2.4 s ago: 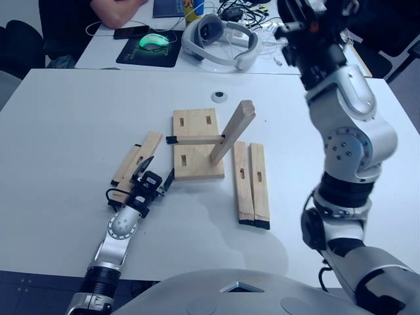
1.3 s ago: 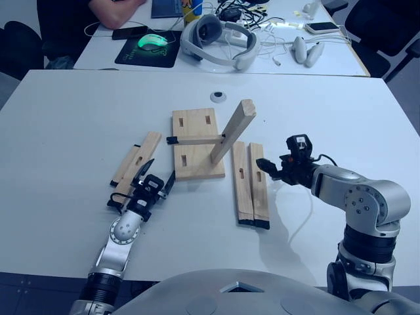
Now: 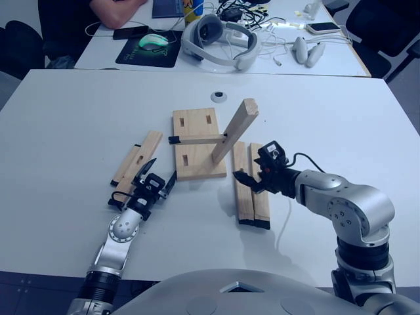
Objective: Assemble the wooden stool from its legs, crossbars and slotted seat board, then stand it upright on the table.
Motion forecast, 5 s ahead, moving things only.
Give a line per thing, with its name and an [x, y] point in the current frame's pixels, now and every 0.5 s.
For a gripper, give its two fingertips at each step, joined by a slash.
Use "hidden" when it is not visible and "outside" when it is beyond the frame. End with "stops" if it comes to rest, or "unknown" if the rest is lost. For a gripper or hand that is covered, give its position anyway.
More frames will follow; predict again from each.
wooden stool leg: [243, 183] [243, 183] [243, 183] [243, 183] [241, 183] [248, 181] [250, 169] [258, 113] [280, 21] [246, 42] [211, 63]
wooden stool leg: [260, 186] [260, 186] [260, 186] [263, 187] [273, 194] [275, 193] [277, 192] stops
left gripper: [156, 158]/[176, 171] [156, 159]/[176, 171] [156, 159]/[176, 171] [156, 159]/[176, 171] [157, 159]/[177, 171] [156, 160]/[177, 171] [154, 158]/[174, 169] [135, 144]/[157, 155] [84, 104]/[111, 110] [115, 94]/[133, 90] [147, 84]/[155, 70]
right gripper: [232, 173]/[253, 160] [230, 182]/[250, 167] [230, 189]/[248, 174] [235, 193]/[252, 180] [232, 201]/[249, 188] [238, 193]/[253, 183] [243, 178]/[257, 172] [250, 117]/[268, 114] [272, 9]/[291, 8] [240, 53]/[256, 45] [207, 97]/[220, 83]

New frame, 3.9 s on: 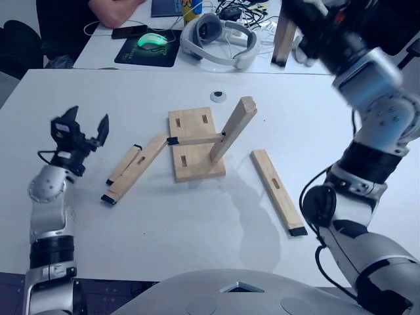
wooden stool leg: [287, 16] [253, 38] [218, 59] [183, 80] [182, 108] [185, 118] [188, 125] [186, 133] [175, 144] [163, 149] [150, 145]
left gripper: [77, 106]/[107, 114] [109, 96]/[129, 94] [140, 86]/[150, 74] [172, 77]/[172, 54] [175, 87]/[169, 63] [184, 106]/[183, 84] [186, 116]/[181, 96] [182, 126]/[172, 107] [173, 140]/[162, 120] [163, 148]/[150, 129] [150, 146]/[136, 129]
right gripper: [279, 0]/[299, 0] [246, 44]/[263, 38] [214, 88]/[227, 76] [181, 133]/[192, 114] [190, 157]/[201, 133] [194, 164]/[204, 139] [201, 167]/[208, 142] [212, 174]/[218, 148] [232, 187]/[235, 160] [241, 193]/[244, 166] [236, 187]/[242, 163]

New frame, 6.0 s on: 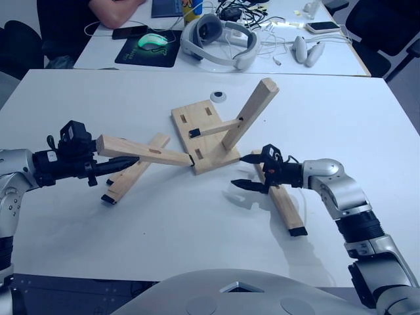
wooden stool leg: [249, 115] [249, 115] [248, 115] [243, 118] [237, 121] [233, 123] [234, 122] [234, 122] [236, 121] [239, 118] [240, 117]
wooden crossbar with black tips: [215, 128] [215, 128] [214, 128] [208, 128] [202, 128] [197, 129] [198, 129] [198, 128] [201, 126] [204, 123] [205, 121]
wooden stool leg: [146, 152] [151, 145] [155, 139] [154, 135] [153, 131] [153, 127] [151, 128] [154, 126] [160, 123] [165, 119] [166, 117]
left gripper: [140, 159]/[122, 144] [145, 151]/[128, 136] [149, 143]/[133, 128] [150, 139]/[135, 122] [151, 134]/[137, 116] [151, 131]/[138, 112] [147, 132]/[133, 115] [151, 129]/[140, 112] [157, 125]/[148, 107] [163, 120]/[156, 103] [165, 119]/[157, 101]
right gripper: [231, 182]/[240, 159] [232, 176]/[242, 154] [231, 172]/[242, 151] [224, 175]/[236, 153] [218, 178]/[229, 156] [213, 181]/[224, 158] [215, 182]/[225, 159] [215, 182]/[225, 159] [217, 180]/[226, 157] [219, 177]/[228, 154] [219, 176]/[228, 153]

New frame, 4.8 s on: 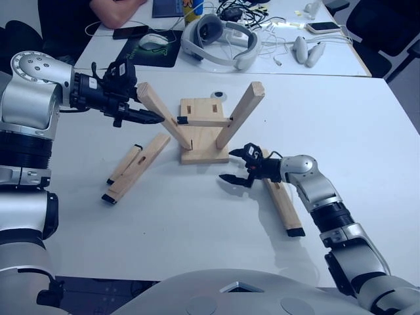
slotted wooden seat board: [203, 131] [204, 131] [205, 131] [208, 134] [212, 136] [217, 139] [220, 141] [221, 141] [224, 140] [227, 139] [227, 139]
wooden stool leg: [240, 117] [239, 117] [239, 119] [243, 123] [248, 127] [254, 131] [258, 133] [260, 133] [265, 131] [271, 129] [272, 129]
wooden crossbar with black tips: [205, 121] [204, 121] [204, 122] [208, 125] [213, 129] [218, 132] [222, 134] [224, 134] [227, 133] [232, 132] [233, 132]
wooden stool leg: [166, 117] [166, 117] [167, 117] [169, 119] [175, 123] [180, 128] [183, 130] [185, 130] [188, 128] [194, 125] [195, 126]
left gripper: [165, 119]/[157, 102] [165, 118]/[158, 101] [167, 118]/[159, 101] [170, 122]/[162, 104] [176, 127]/[168, 109] [181, 132]/[174, 114] [186, 135]/[178, 117] [187, 134]/[179, 117] [191, 132]/[183, 115] [197, 129]/[189, 112] [199, 129]/[191, 113]
right gripper: [219, 176]/[228, 153] [219, 175]/[227, 153] [221, 170]/[228, 156] [223, 168]/[228, 159] [222, 169]/[226, 163] [220, 170]/[224, 166] [243, 166]/[245, 161] [264, 138]/[263, 116] [239, 113]/[235, 75] [208, 132]/[204, 108] [216, 122]/[215, 109]

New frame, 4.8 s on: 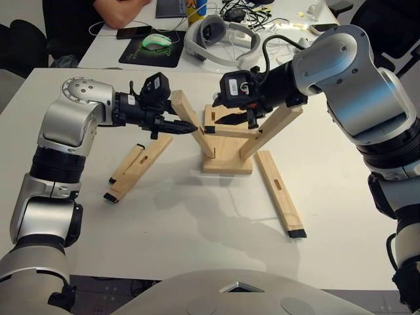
slotted wooden seat board: [227, 139] [228, 138] [229, 138] [230, 138] [230, 138] [232, 137] [234, 137] [236, 137] [237, 137] stops
wooden stool leg: [271, 129] [273, 128] [275, 127] [276, 127] [277, 126] [278, 126] [282, 126] [283, 126] [285, 127] [287, 127] [289, 129]
wooden crossbar with black tips: [232, 132] [235, 131] [237, 130] [238, 130] [239, 130] [241, 131] [243, 130] [245, 131] [246, 130] [248, 130] [251, 131]
wooden stool leg: [194, 125] [197, 126] [199, 127] [199, 127] [201, 126] [202, 126] [205, 126] [205, 126] [208, 125] [210, 123] [216, 125]
left gripper: [198, 129]/[190, 112] [201, 131]/[193, 114] [204, 131]/[196, 114] [205, 131]/[197, 114] [207, 130]/[199, 114] [208, 130]/[201, 114] [213, 133]/[206, 117] [212, 133]/[206, 117] [214, 130]/[208, 115] [216, 128]/[211, 113] [223, 131]/[218, 116]
right gripper: [215, 122]/[212, 106] [218, 123]/[219, 113] [222, 125]/[222, 116] [223, 127]/[224, 118] [224, 129]/[225, 121] [225, 132]/[226, 125] [227, 132]/[228, 126] [228, 132]/[229, 127] [229, 132]/[230, 126] [230, 131]/[232, 126] [233, 133]/[234, 127]

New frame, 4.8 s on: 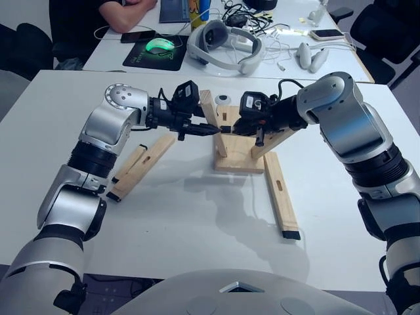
slotted wooden seat board: [239, 139] [241, 139] [245, 140] [248, 139] [248, 139] [246, 144] [241, 152] [239, 155] [237, 155] [232, 155] [218, 151]
wooden stool leg: [288, 129] [291, 129] [296, 130] [300, 131] [301, 133] [299, 140] [295, 149] [292, 151] [288, 151] [281, 150] [262, 144]
wooden crossbar with black tips: [249, 131] [253, 132] [258, 133] [262, 135] [262, 137] [259, 143] [254, 151] [251, 154] [247, 154] [241, 153] [223, 148]
wooden stool leg: [214, 125] [219, 126] [223, 127] [227, 128] [227, 130] [224, 135] [218, 142] [215, 146] [211, 147] [205, 146] [188, 143]
left gripper: [221, 131]/[216, 116] [225, 132]/[221, 117] [229, 134]/[225, 119] [233, 135]/[229, 120] [234, 137]/[230, 122] [230, 143]/[227, 127] [223, 151]/[221, 133] [216, 159]/[214, 138] [204, 169]/[201, 147] [191, 175]/[186, 152] [170, 161]/[160, 140]
right gripper: [232, 133]/[233, 127] [235, 133]/[236, 128] [233, 135]/[234, 130] [231, 121]/[232, 112] [290, 98]/[285, 84] [312, 114]/[304, 97] [255, 159]/[250, 141] [251, 163]/[247, 143] [248, 163]/[245, 143] [243, 161]/[241, 143] [228, 155]/[227, 138]

